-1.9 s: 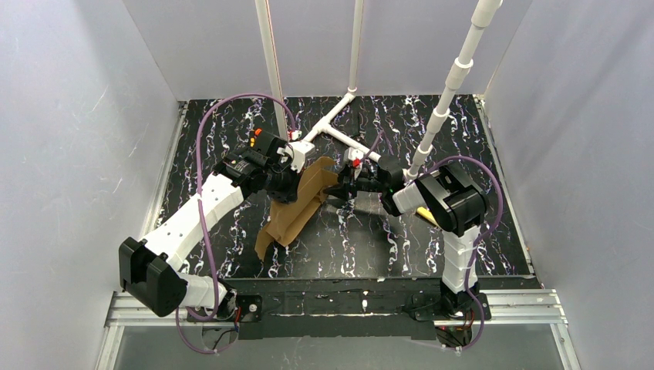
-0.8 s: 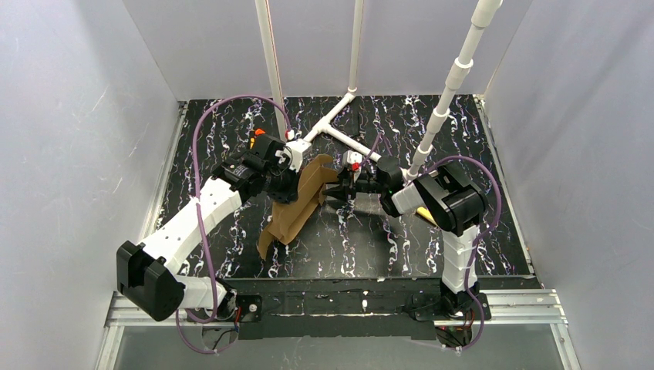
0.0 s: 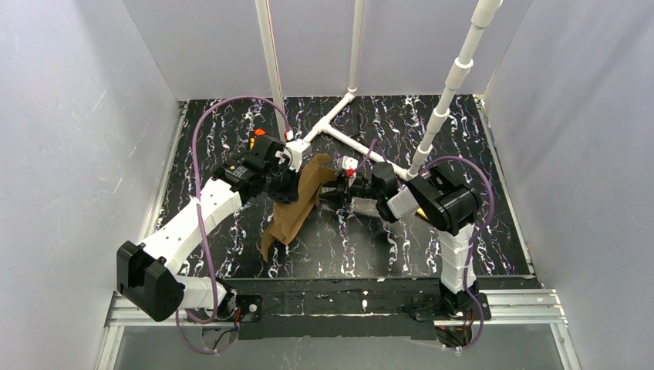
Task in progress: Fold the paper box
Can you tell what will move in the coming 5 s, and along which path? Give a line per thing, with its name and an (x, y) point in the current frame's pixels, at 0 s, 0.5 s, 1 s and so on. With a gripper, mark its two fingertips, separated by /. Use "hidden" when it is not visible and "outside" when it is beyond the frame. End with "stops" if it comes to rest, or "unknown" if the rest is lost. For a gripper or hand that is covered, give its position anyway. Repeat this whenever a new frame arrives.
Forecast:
brown cardboard box: (298, 204) (298, 204) (297, 203) (296, 202) (296, 201) (297, 200) (314, 224) (313, 228) (315, 237) (314, 238) (315, 233)
robot's right gripper: (318, 194)/(321, 184) (316, 195)/(319, 184) (310, 193)/(314, 183) (311, 190)/(312, 187) (312, 189)/(312, 189) (319, 185)/(319, 185) (338, 201)/(338, 201) (340, 205)/(340, 205) (345, 218)/(346, 213) (344, 223)/(345, 216) (347, 213)/(347, 212)

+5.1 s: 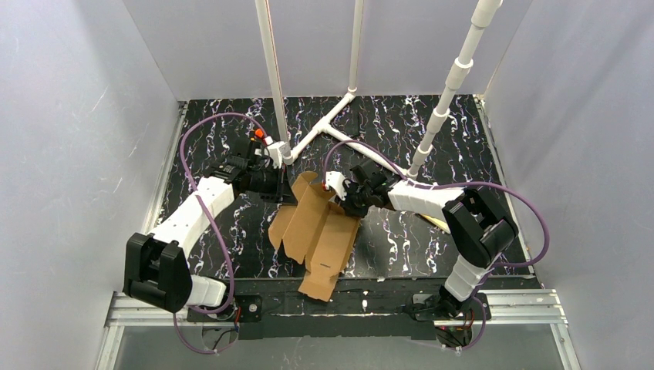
robot's right gripper: (347, 213)/(347, 212) (342, 215)/(346, 205) (342, 203)/(342, 202) (343, 208)/(347, 197) (353, 197)/(361, 173) (363, 207)/(368, 182) (367, 213)/(371, 188) (373, 216)/(373, 199) (368, 214)/(368, 213) (359, 212)/(359, 212) (365, 208)/(365, 208)

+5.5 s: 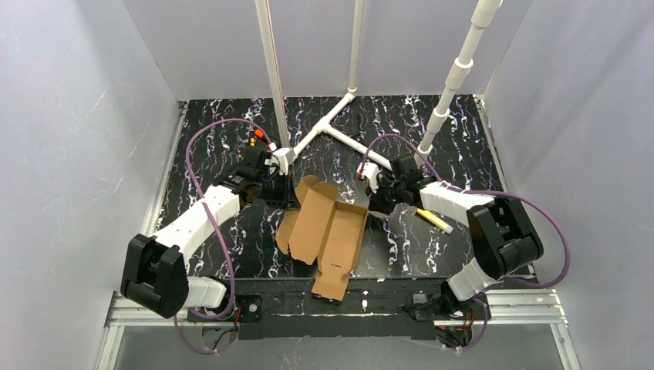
brown cardboard box: (323, 233) (327, 232) (326, 221) (327, 219) (328, 217) stops
robot's left gripper: (300, 207)/(301, 207) (306, 202)/(307, 202) (306, 192)/(307, 192) (311, 189)/(312, 189) (317, 185)/(318, 185) stops
robot's right gripper: (369, 208)/(369, 208) (358, 200)/(358, 200) (363, 201)/(368, 189) (358, 204)/(359, 200) (356, 195)/(356, 195) (355, 205)/(360, 195) (378, 188)/(379, 187) (379, 208)/(379, 208) (368, 204)/(368, 204) stops

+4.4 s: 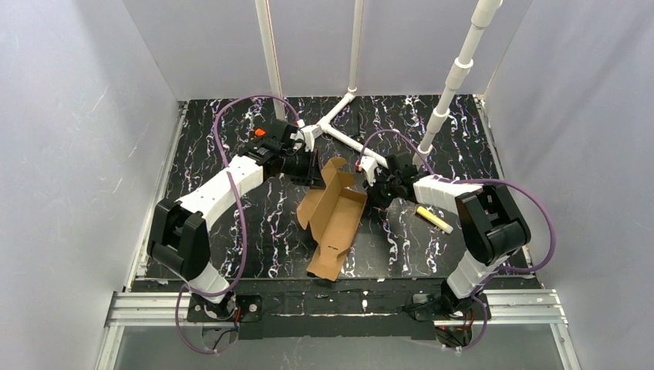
brown cardboard box: (332, 217) (332, 216) (331, 215) (330, 215) (330, 216) (332, 215) (333, 210) (333, 202) (329, 198) stops
robot's left gripper: (325, 187)/(326, 187) (317, 186)/(318, 186) (321, 185)/(322, 185) (312, 184)/(313, 184) (315, 185)/(316, 185) (317, 184)/(318, 184) (321, 178)/(324, 178) (284, 177)/(305, 181) (281, 238)/(295, 231) (300, 222)/(301, 221) (317, 221)/(317, 221)
robot's right gripper: (367, 203)/(367, 203) (372, 206)/(372, 206) (370, 205)/(370, 204) (386, 206)/(386, 205) (365, 190)/(370, 180) (357, 198)/(360, 194) (361, 193)/(361, 193) (366, 190)/(366, 190) (363, 192)/(363, 192) stops

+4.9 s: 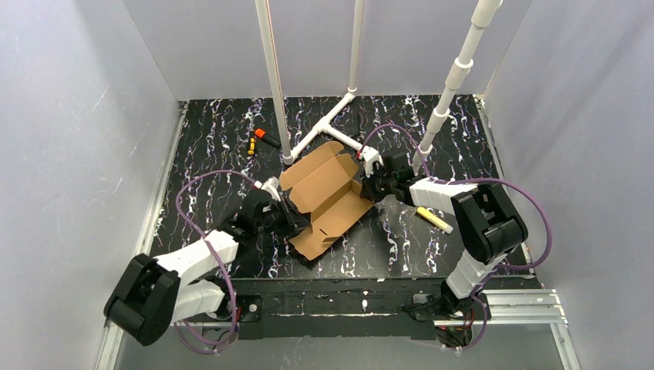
robot's left gripper: (309, 224)/(310, 223) (316, 217)/(317, 217) (313, 218)/(315, 217) (290, 240)/(300, 235) (293, 253)/(303, 242) (304, 235)/(305, 234) (316, 222)/(317, 222) (318, 224)/(323, 220) (311, 227)/(320, 220) (309, 223)/(315, 217) (311, 217)/(312, 216)

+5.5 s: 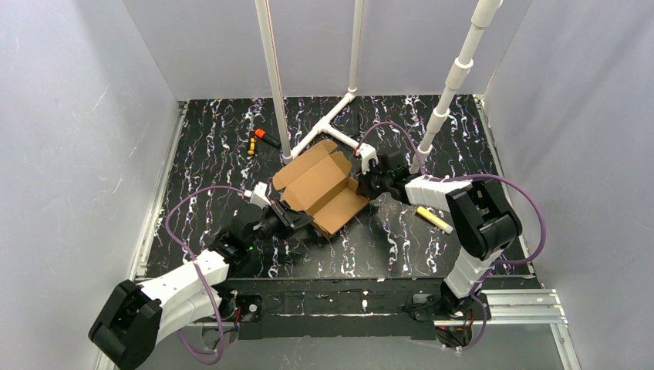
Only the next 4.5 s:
robot's left gripper: (311, 218)/(313, 217) (313, 217)/(314, 217) (310, 224)/(313, 220) (308, 228)/(316, 220) (312, 226)/(320, 216) (316, 231)/(322, 224) (316, 230)/(322, 223) (315, 234)/(316, 233) (299, 235)/(303, 234) (296, 236)/(301, 235)
robot's right gripper: (358, 191)/(358, 191) (357, 191)/(357, 191) (357, 191)/(357, 191) (357, 191)/(357, 191) (355, 191)/(355, 191) (354, 192)/(354, 191) (353, 191)/(353, 191) (351, 193)/(352, 192) (340, 210)/(349, 197) (342, 207)/(347, 200)

